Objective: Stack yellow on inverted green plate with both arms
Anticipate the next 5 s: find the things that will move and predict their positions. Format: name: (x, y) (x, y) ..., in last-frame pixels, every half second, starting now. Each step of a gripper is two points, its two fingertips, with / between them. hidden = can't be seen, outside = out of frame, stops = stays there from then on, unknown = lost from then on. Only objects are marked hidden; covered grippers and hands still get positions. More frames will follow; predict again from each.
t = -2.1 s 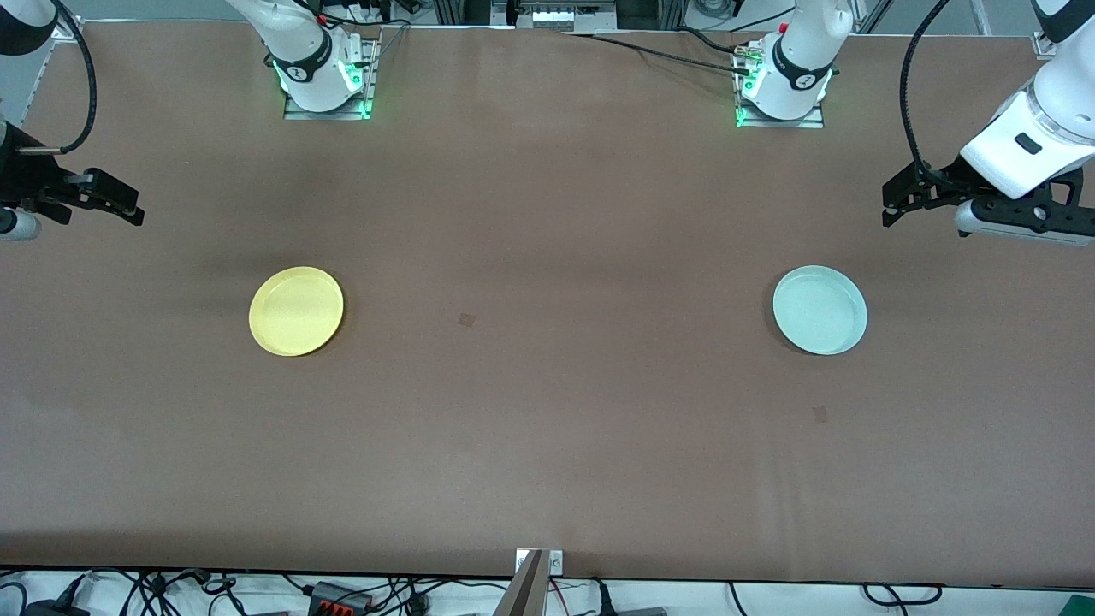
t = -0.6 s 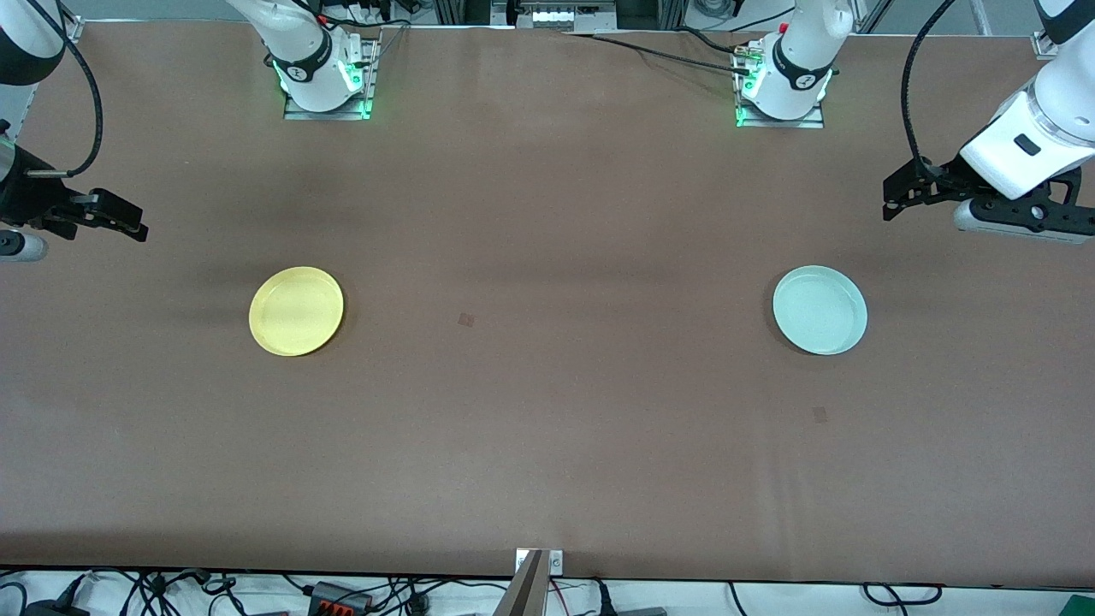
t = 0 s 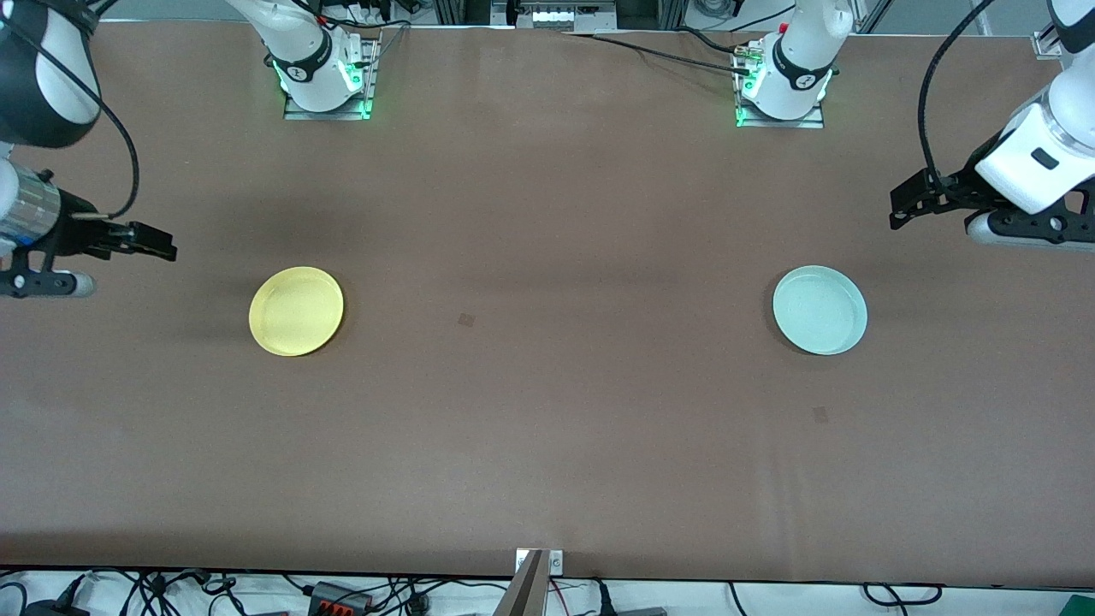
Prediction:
yellow plate: (296, 311) (296, 311) (296, 311) (296, 311) (296, 311) (296, 311) (294, 309) (290, 307) (292, 310) (309, 312) (332, 313)
pale green plate: (819, 310) (819, 310) (819, 310) (819, 310) (819, 310) (820, 309) (824, 309) (818, 313) (792, 327) (743, 327) (689, 321)
robot's left gripper: (894, 223)/(963, 228) (898, 251)/(962, 253) (903, 301)/(958, 301) (873, 313)/(917, 324) (851, 299)/(881, 310) (854, 313)/(870, 320) (866, 322)/(867, 323) (870, 325)/(872, 326) (846, 338)/(849, 339) (788, 333)/(790, 333) (717, 300)/(719, 299)
robot's right gripper: (111, 254)/(170, 255) (133, 268)/(189, 269) (160, 278)/(211, 280) (193, 282)/(237, 287) (218, 285)/(257, 292) (233, 284)/(259, 290) (238, 290)/(258, 294) (248, 292)/(255, 293) (247, 296)/(248, 296) (260, 304)/(261, 304) (290, 303)/(291, 303)

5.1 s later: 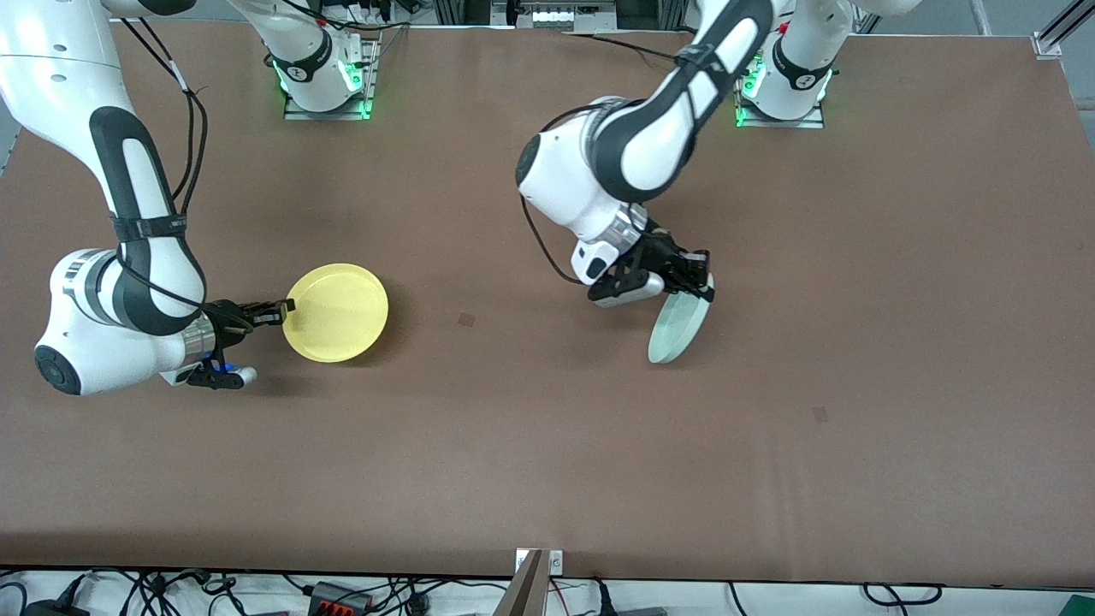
yellow plate: (335, 313) (332, 315) (332, 315) (334, 315) (334, 315) (379, 313) (424, 310) (469, 308) (556, 329) (589, 338) (596, 344)
pale green plate: (681, 320) (640, 320) (630, 318) (595, 331) (592, 346) (595, 348) stops
robot's left gripper: (710, 298)/(711, 297) (662, 294)/(663, 293) (641, 295)/(647, 291) (580, 324)/(616, 314) (561, 340)/(607, 325) (543, 348)/(588, 334) (582, 357)/(629, 341) (658, 339)/(713, 333) (736, 324)/(795, 328) (796, 303)/(860, 305) (855, 263)/(926, 266)
robot's right gripper: (288, 304)/(290, 304) (285, 306)/(286, 306) (286, 306)/(287, 306) (288, 306)/(289, 306) (287, 307)/(288, 307) (287, 306)/(287, 307) (314, 305)/(315, 305) (420, 296)/(421, 296) (515, 307)/(516, 307) (553, 312)/(554, 313) (558, 312)/(559, 313)

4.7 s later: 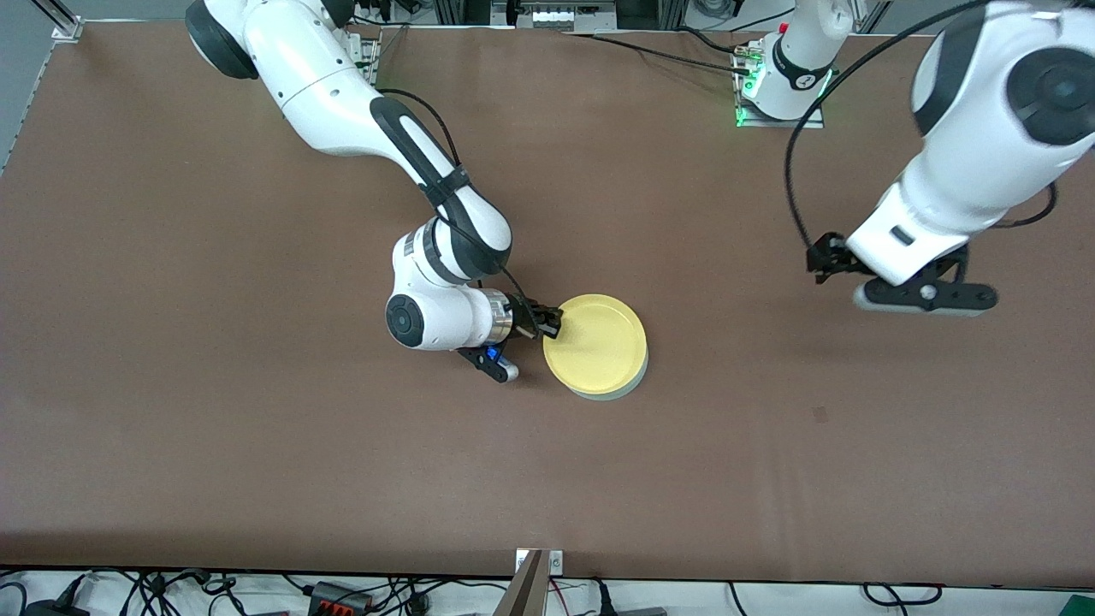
robot's left gripper: (818, 280)/(886, 283) (850, 261)/(916, 264) (870, 267)/(933, 272) (885, 241)/(949, 246) (890, 239)/(955, 246) (890, 229)/(956, 234) (885, 208)/(953, 214) stops
robot's right gripper: (557, 314)/(558, 314) (561, 314)/(562, 314) (564, 316)/(566, 317) (558, 313)/(574, 324) (514, 307)/(553, 325) (393, 320)/(437, 333) (265, 322)/(315, 334) (139, 314)/(202, 323) (13, 277)/(83, 283) (41, 255)/(109, 259) (39, 252)/(107, 256)

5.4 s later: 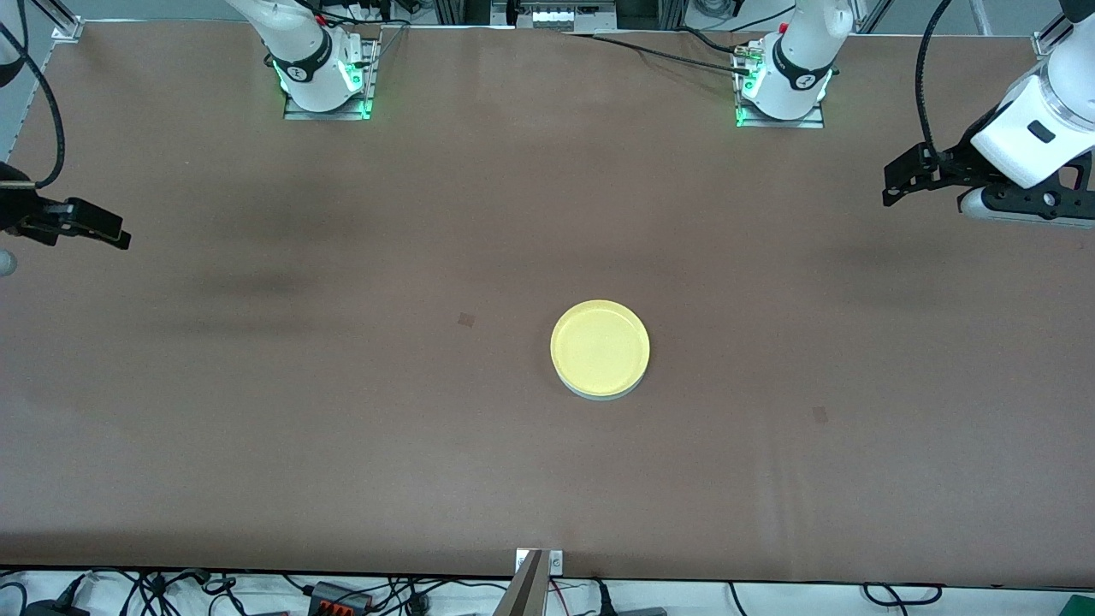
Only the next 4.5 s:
robot's right gripper: (58, 238)/(124, 241) (69, 216)/(133, 219) (65, 216)/(129, 219) (56, 216)/(122, 219) (58, 217)/(123, 221) (64, 218)/(130, 221) stops

